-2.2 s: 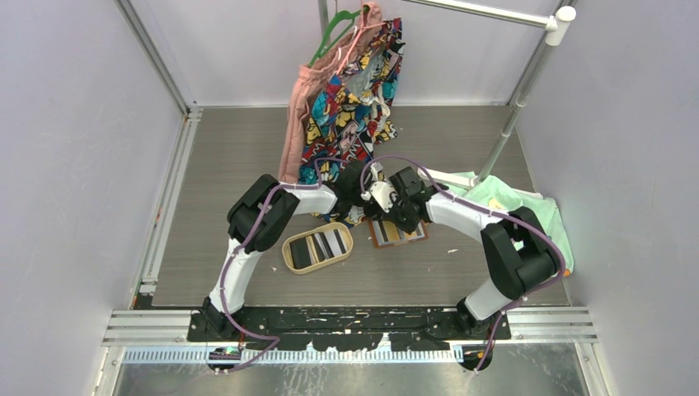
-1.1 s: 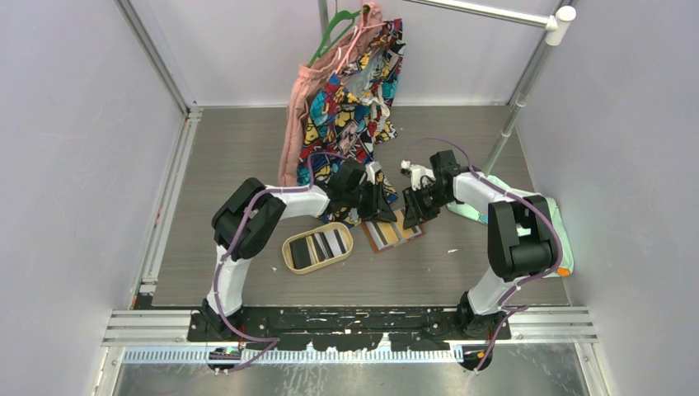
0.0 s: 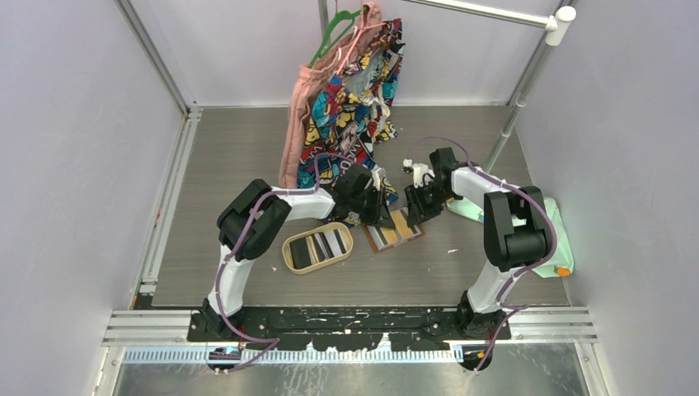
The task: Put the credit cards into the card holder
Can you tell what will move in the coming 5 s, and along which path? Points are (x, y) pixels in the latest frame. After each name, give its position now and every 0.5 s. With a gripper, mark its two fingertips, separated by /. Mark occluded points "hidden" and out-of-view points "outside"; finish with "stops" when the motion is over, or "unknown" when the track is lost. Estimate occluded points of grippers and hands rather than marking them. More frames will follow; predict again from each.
robot's left gripper: (393, 226)/(394, 226) (392, 228)/(394, 227) (393, 228)/(395, 227) (389, 228)/(394, 228) (386, 226)/(392, 225) (382, 218)/(389, 218) (373, 214)/(381, 213) (373, 214)/(380, 213) (370, 218)/(377, 217) (365, 222)/(372, 221) (358, 207)/(365, 208)
robot's right gripper: (409, 225)/(416, 223) (409, 224)/(412, 223) (405, 223)/(407, 223) (401, 223)/(404, 224) (396, 219)/(400, 222) (390, 218)/(394, 221) (380, 228)/(385, 230) (381, 229)/(386, 229) (383, 226)/(388, 226) (391, 226)/(392, 226) (406, 222)/(412, 221)

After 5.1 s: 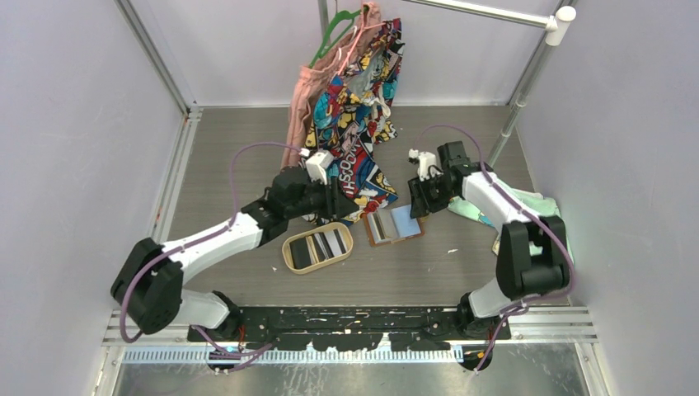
robot's left gripper: (349, 203)/(357, 205) (314, 207)/(333, 212) (307, 225)/(322, 228) (297, 240)/(310, 239) (283, 250)/(295, 249) (285, 257)/(295, 256) (289, 259)/(296, 258) stops
robot's right gripper: (411, 216)/(421, 212) (389, 229)/(389, 229) (385, 224)/(389, 220) (336, 229)/(344, 221) (318, 246)/(330, 241) (316, 248)/(328, 243) (314, 242)/(323, 242) (312, 244)/(317, 244) (309, 252)/(317, 252) (314, 247)/(321, 248) (323, 243)/(329, 244)

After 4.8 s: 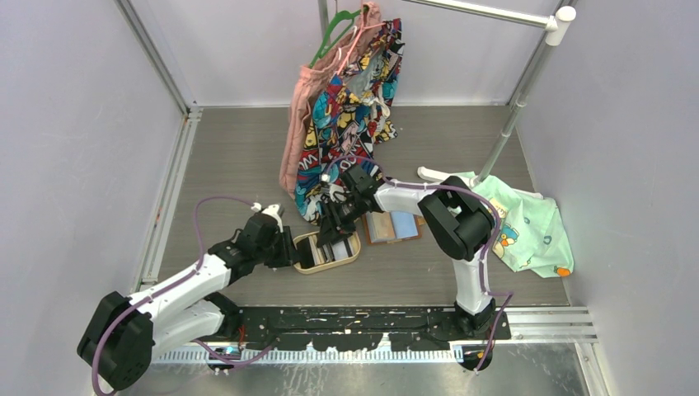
black credit card: (330, 248) (335, 246) (339, 242) (342, 239) (350, 229) (359, 217) (362, 214) (364, 218) (365, 224) (369, 225) (383, 218)
robot's left gripper: (292, 258)/(300, 257) (293, 255)/(300, 254) (292, 254)/(300, 254) (292, 254)/(300, 253) (304, 234)/(317, 236) (329, 221)/(338, 225) (360, 219)/(363, 224) (365, 225)/(365, 226) (366, 234)/(367, 234) (367, 236)/(367, 238) (345, 222)/(354, 235)
robot's right gripper: (318, 245)/(325, 246) (326, 240)/(332, 240) (333, 240)/(338, 240) (340, 240)/(340, 240) (350, 225)/(350, 225) (364, 212)/(364, 212) (364, 211)/(364, 211) (367, 213)/(367, 211) (372, 217)/(372, 214) (373, 219)/(373, 219) (389, 210)/(389, 210)

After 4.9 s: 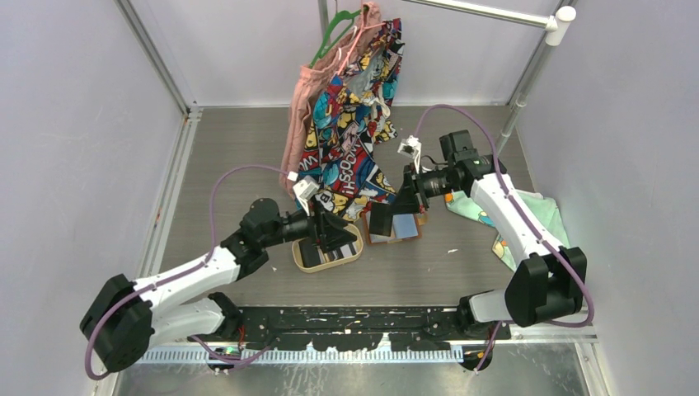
black credit card: (381, 219) (397, 214) (404, 216) (405, 221) (405, 219) (403, 217) (399, 220) (398, 219) (397, 219) (396, 223) (394, 227)
robot's left gripper: (348, 223)/(356, 235) (341, 220)/(353, 231) (350, 227)/(363, 240) (374, 235)/(383, 256) (387, 228)/(393, 237) (375, 226)/(378, 228) (372, 228)/(376, 230) (370, 227)/(374, 229) (365, 227)/(373, 231) stops
robot's right gripper: (387, 211)/(387, 211) (407, 206)/(407, 206) (411, 211)/(411, 211) (410, 214)/(410, 214) (410, 212)/(410, 212) (408, 210)/(408, 210) (406, 210)/(406, 210) (402, 214)/(402, 214) (401, 212)/(401, 212) (401, 216)/(401, 216) (399, 220)/(399, 220)

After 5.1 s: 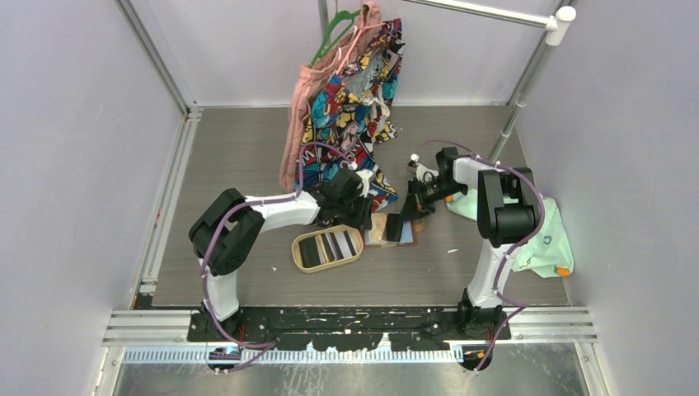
black credit card: (393, 228) (391, 228) (388, 230) (384, 230) (382, 230) hidden hidden hidden hidden (378, 232) (378, 232)
robot's left gripper: (363, 224)/(371, 227) (364, 225)/(371, 228) (365, 226)/(372, 228) (365, 226)/(373, 229) (362, 217)/(379, 224) (367, 222)/(394, 237) (368, 220)/(396, 235) (368, 221)/(390, 232) (368, 222)/(386, 230) (372, 212)/(392, 222) (325, 208)/(352, 227)
robot's right gripper: (398, 221)/(398, 221) (397, 223)/(397, 223) (393, 225)/(393, 225) (389, 225)/(389, 225) (388, 225)/(388, 225) (388, 225)/(388, 225) (388, 225)/(388, 225) (386, 224)/(390, 226) (391, 219)/(396, 221) (400, 206)/(402, 206) (387, 231)/(388, 223)

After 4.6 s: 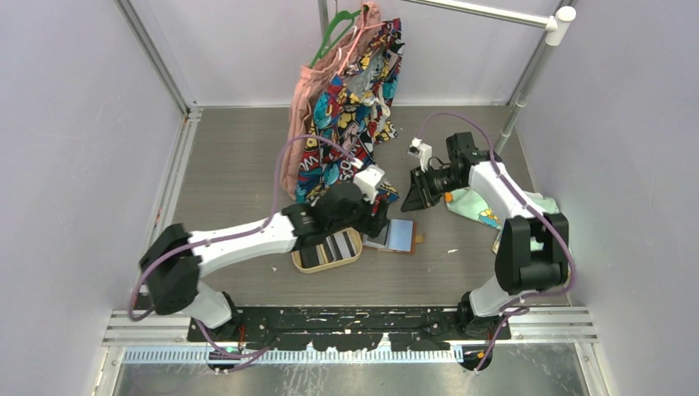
robot's left gripper: (367, 207)/(386, 219) (316, 213)/(342, 230) (280, 245)/(305, 250) (283, 253)/(304, 255) (289, 254)/(305, 255) stops
robot's right gripper: (401, 210)/(403, 208) (376, 235)/(376, 227) (332, 245)/(338, 241) (326, 242)/(333, 240) (325, 246)/(334, 244) (318, 247)/(323, 247) (313, 245)/(320, 247) (309, 250)/(319, 251) stops

